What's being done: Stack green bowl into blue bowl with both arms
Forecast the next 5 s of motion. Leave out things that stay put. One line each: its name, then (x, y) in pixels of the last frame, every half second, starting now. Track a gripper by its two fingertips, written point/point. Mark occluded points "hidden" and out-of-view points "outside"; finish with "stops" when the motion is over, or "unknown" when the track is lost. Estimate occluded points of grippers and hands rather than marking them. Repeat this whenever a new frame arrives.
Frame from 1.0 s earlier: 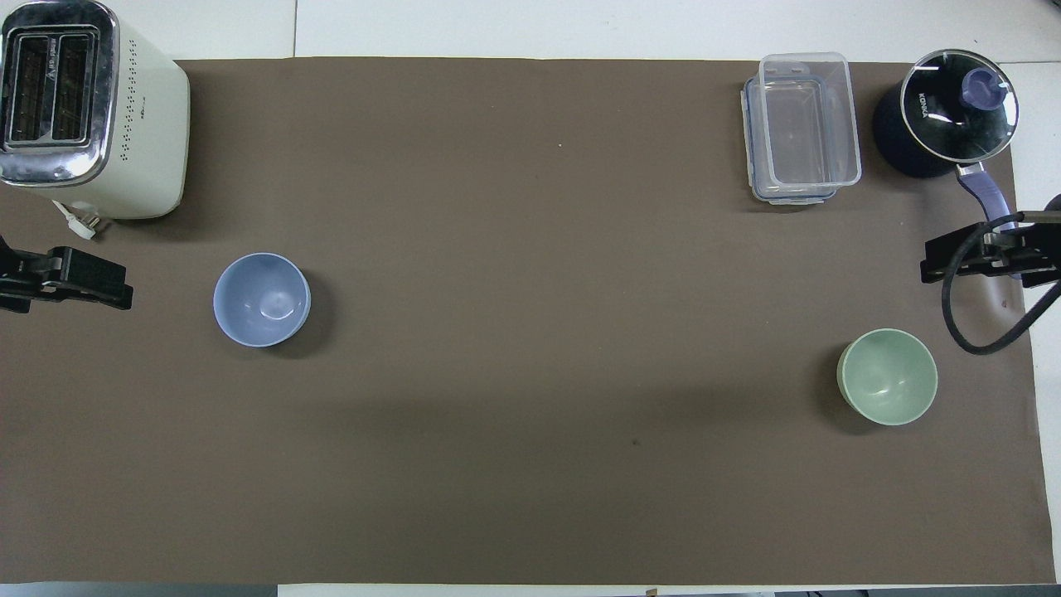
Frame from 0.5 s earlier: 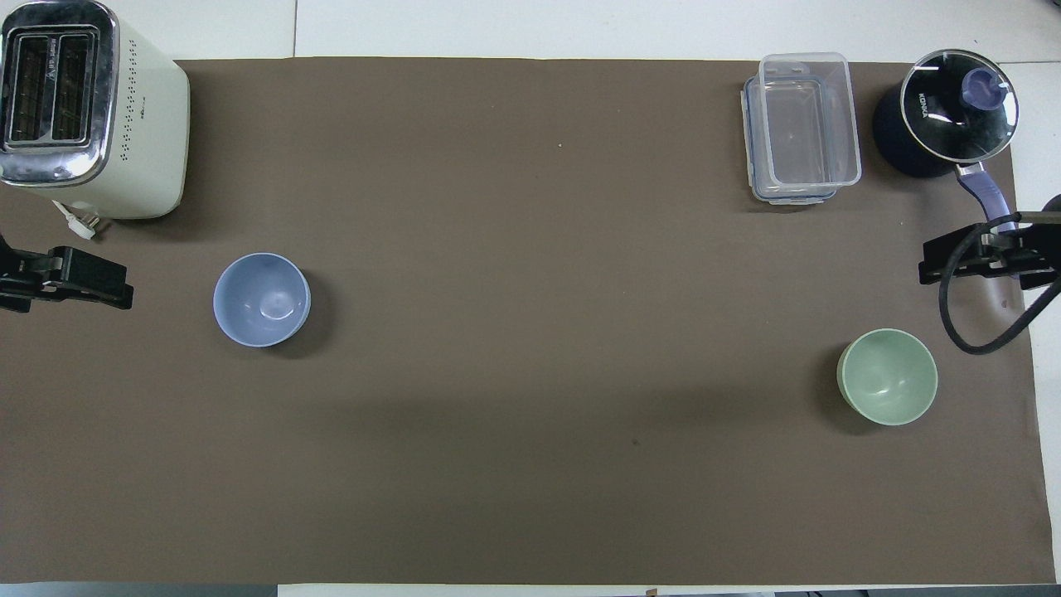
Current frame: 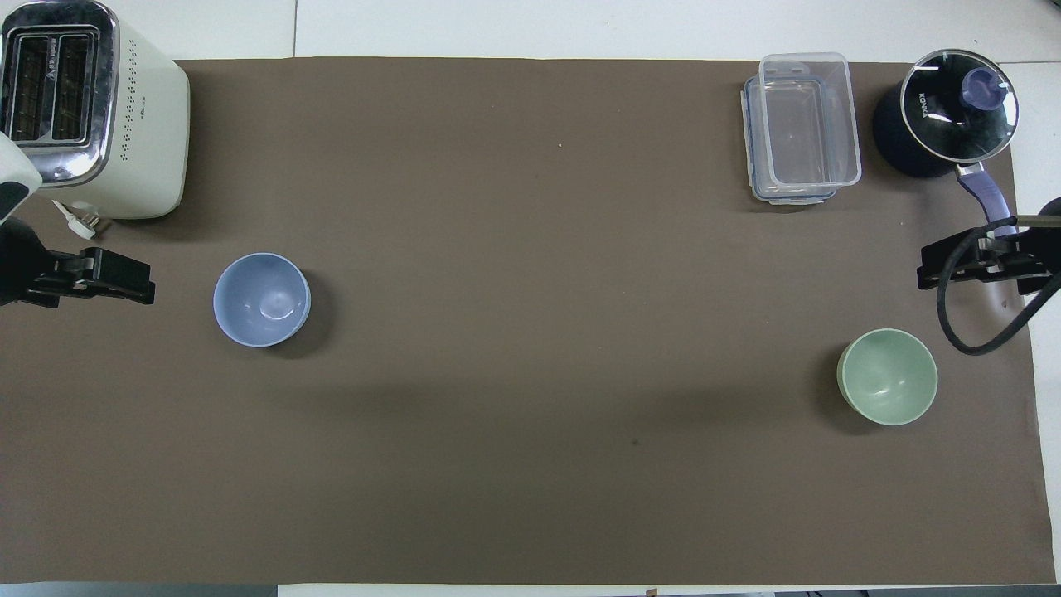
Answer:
blue bowl: (262, 300) (262, 300) (262, 300) (263, 301) (264, 301) (361, 281) (503, 314) (540, 339) (537, 340) (535, 340) hidden
green bowl: (887, 376) (887, 376) (887, 376) (887, 376) (887, 376) (895, 366) (886, 353) (797, 352) (673, 353) (580, 338) (538, 335)
robot's left gripper: (137, 289)/(45, 294) (197, 307)/(125, 309) (233, 300)/(173, 300) (230, 299)/(199, 299) (219, 297)/(215, 297) (277, 265)/(274, 266) (488, 321)/(485, 321) (495, 338)/(492, 338) (489, 309)/(446, 319) (358, 256)/(294, 272) (212, 254)/(138, 262)
robot's right gripper: (1020, 281)/(925, 276) (1011, 307)/(926, 300) (1016, 359)/(945, 354) (975, 370)/(912, 365) (941, 380)/(906, 378) (934, 372)/(931, 372) (952, 349)/(949, 349) (844, 354)/(841, 354) (712, 358)/(709, 358) (624, 347)/(621, 346) (581, 337)/(579, 337)

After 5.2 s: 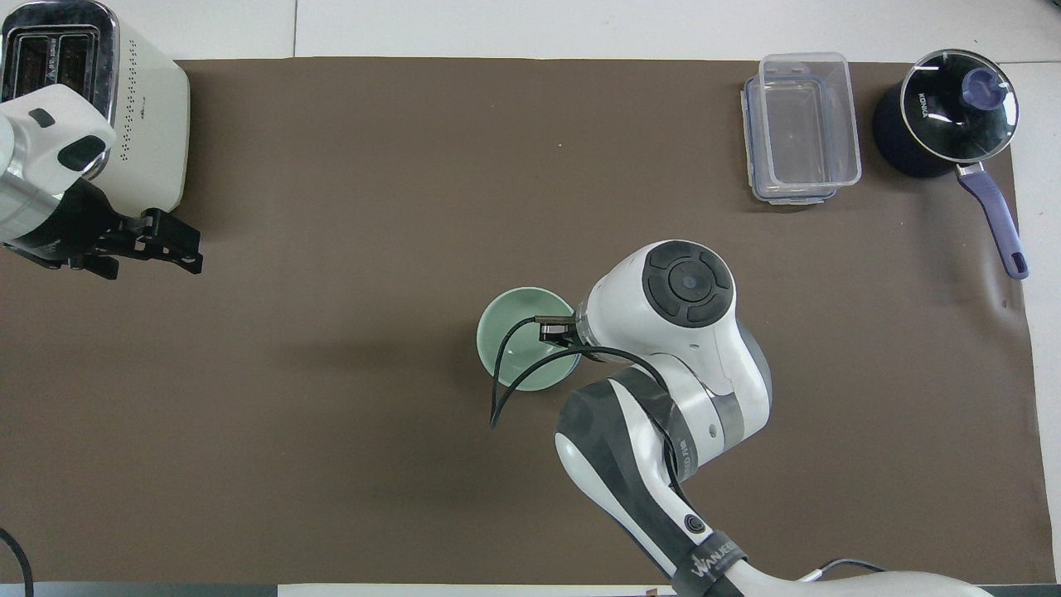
robot's left gripper: (188, 260)/(107, 267) (146, 296)/(56, 295) (145, 301)/(56, 299) (143, 297)/(54, 296) (134, 295)/(45, 296) (137, 294)/(47, 295) (132, 290)/(40, 290) stops
robot's right gripper: (576, 343)/(573, 343) (580, 339)/(577, 339) (589, 342)/(567, 340) (684, 328)/(618, 315) (822, 298)/(753, 281) (881, 282)/(807, 263) (906, 289)/(830, 273) (943, 287)/(862, 274) (980, 270)/(890, 258) (987, 261)/(896, 248) (982, 259)/(891, 247)

